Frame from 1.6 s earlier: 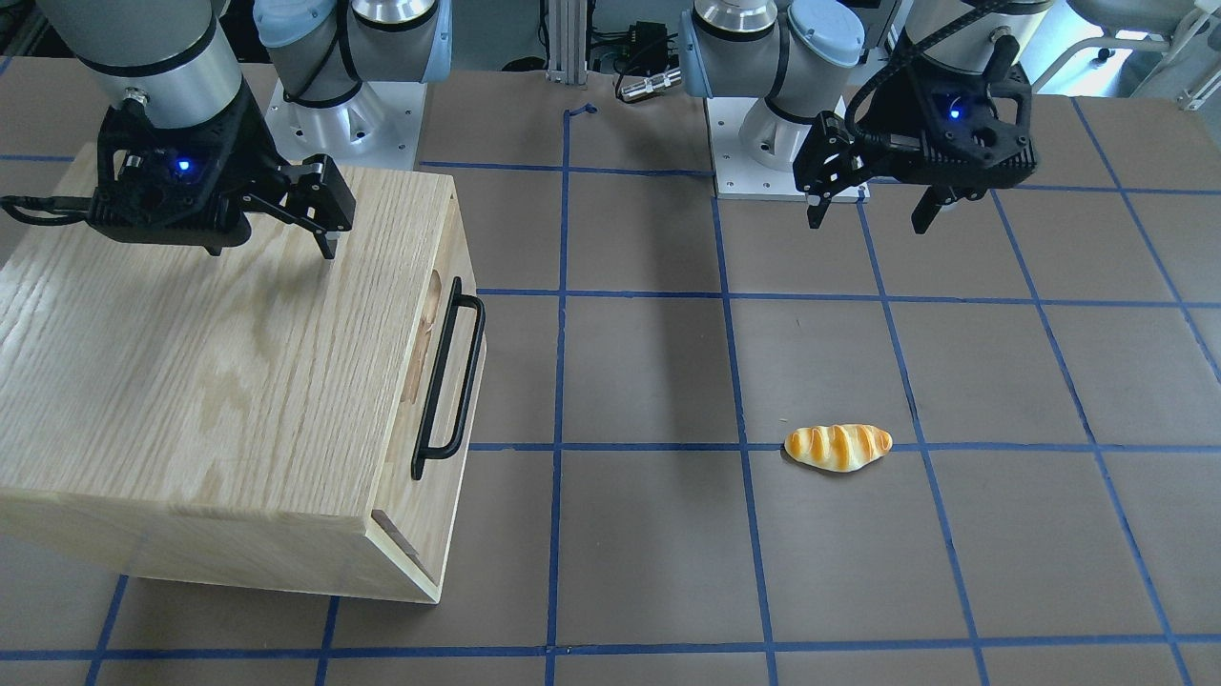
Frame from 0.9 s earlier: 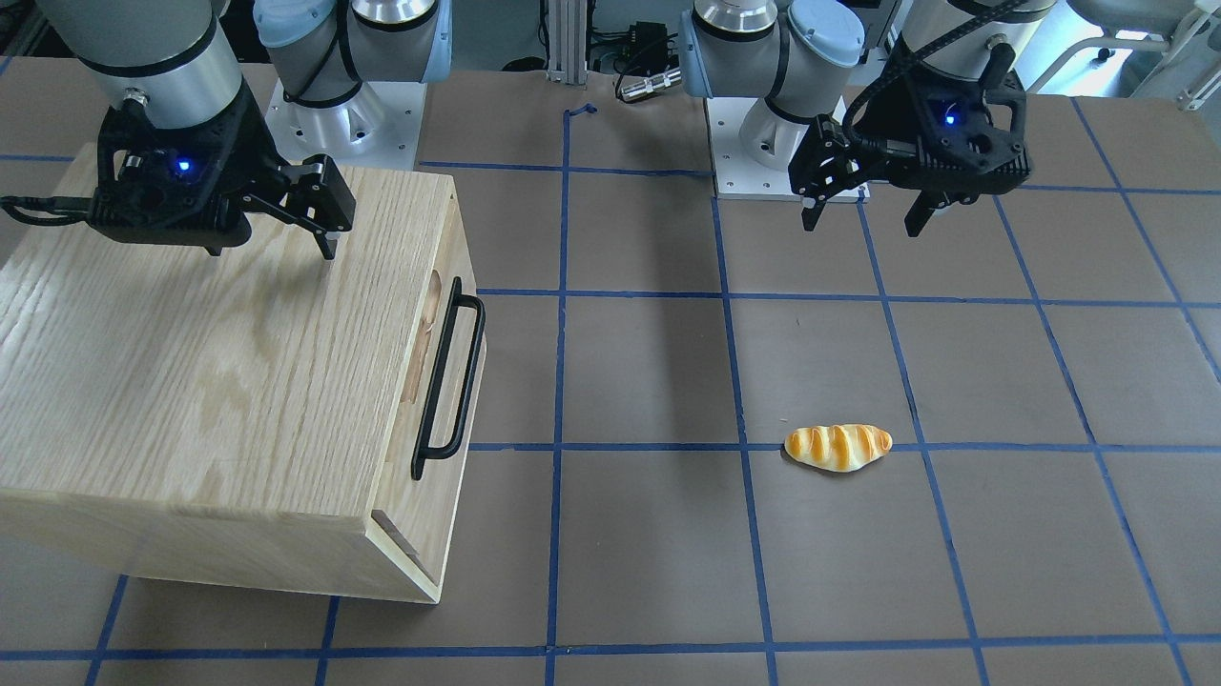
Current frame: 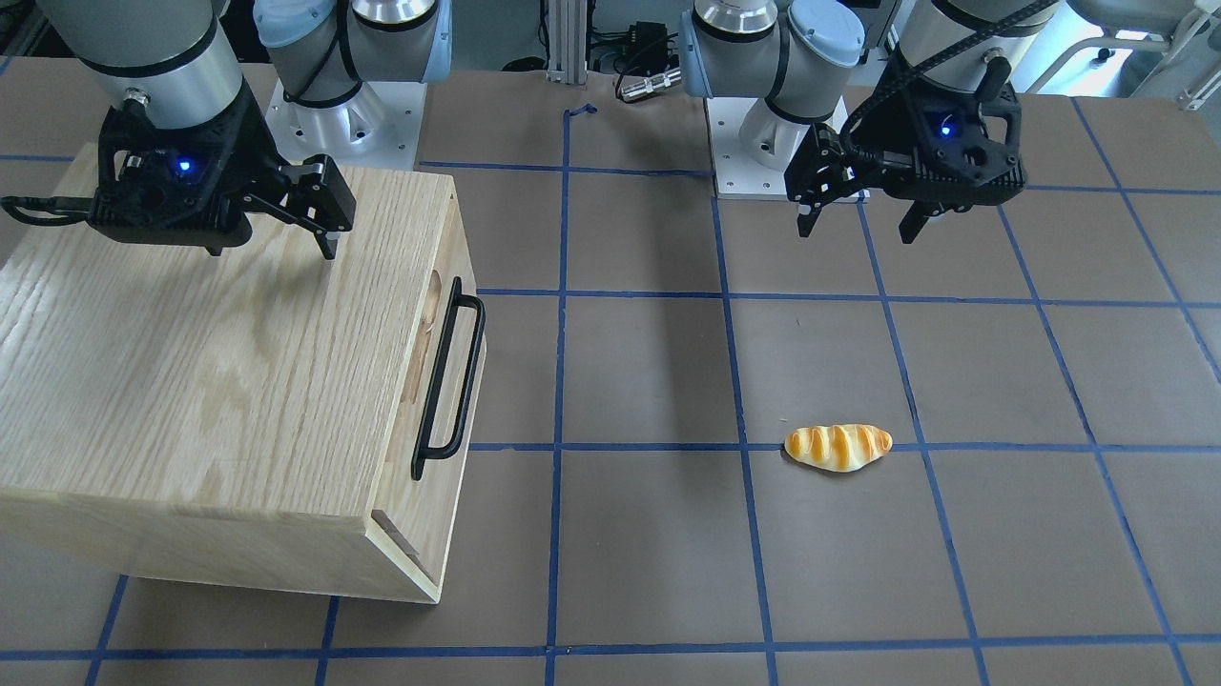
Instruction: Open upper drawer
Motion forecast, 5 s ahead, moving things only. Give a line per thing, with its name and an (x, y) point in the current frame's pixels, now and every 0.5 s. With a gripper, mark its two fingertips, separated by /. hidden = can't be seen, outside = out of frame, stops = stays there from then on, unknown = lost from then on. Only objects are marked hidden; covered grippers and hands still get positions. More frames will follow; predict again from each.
wooden drawer with black handle: (309, 372) (309, 372) (309, 372) (309, 372) (309, 372) (309, 372) (309, 372) (309, 372) (309, 372) (331, 373) (365, 376)
robot's left gripper: (897, 237)/(804, 232) (855, 269)/(767, 264) (728, 336)/(643, 335) (619, 370)/(534, 360) (568, 375)/(483, 360) (557, 373)/(473, 356) (542, 370)/(459, 352) (536, 379)/(453, 359) (540, 385)/(459, 364) (568, 398)/(486, 381) (606, 404)/(524, 391)

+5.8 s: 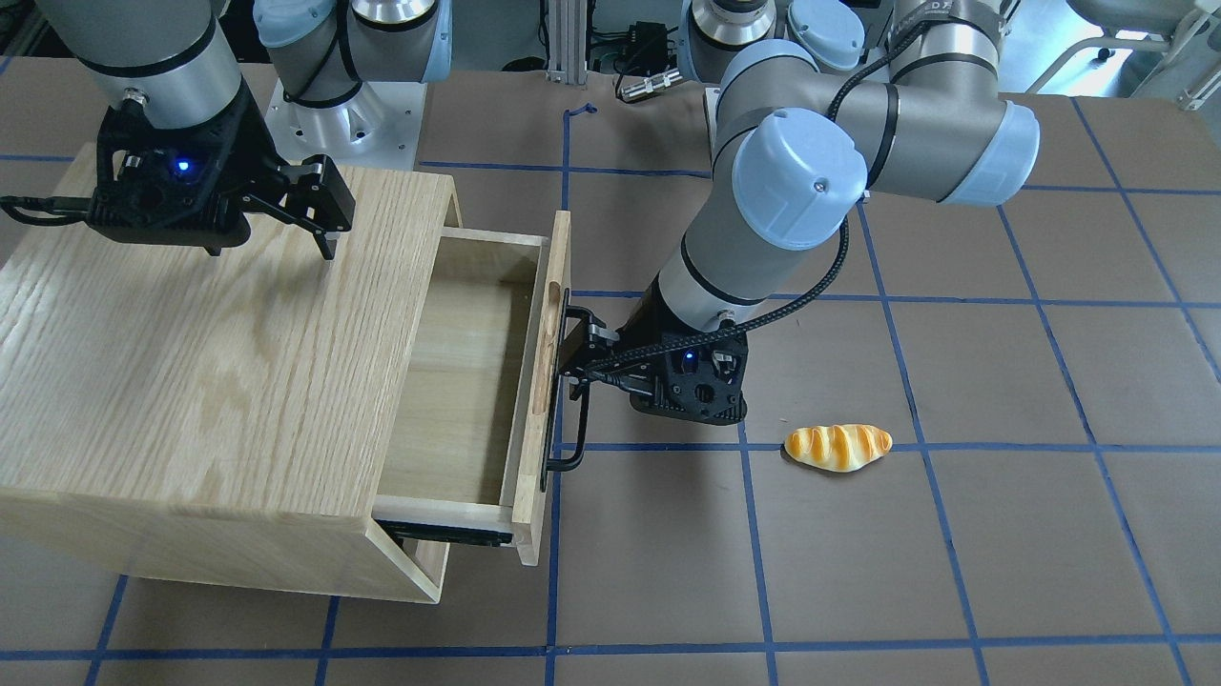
wooden drawer with black handle: (422, 381) (461, 385) (492, 388) (510, 390) stops
robot's left gripper: (667, 407)/(586, 395) (688, 409)/(608, 399) (729, 408)/(650, 400) (747, 407)/(670, 401) (758, 361)/(677, 354) (829, 303)/(739, 300) (864, 254)/(770, 254) (882, 254)/(786, 253) (897, 254)/(800, 253) stops

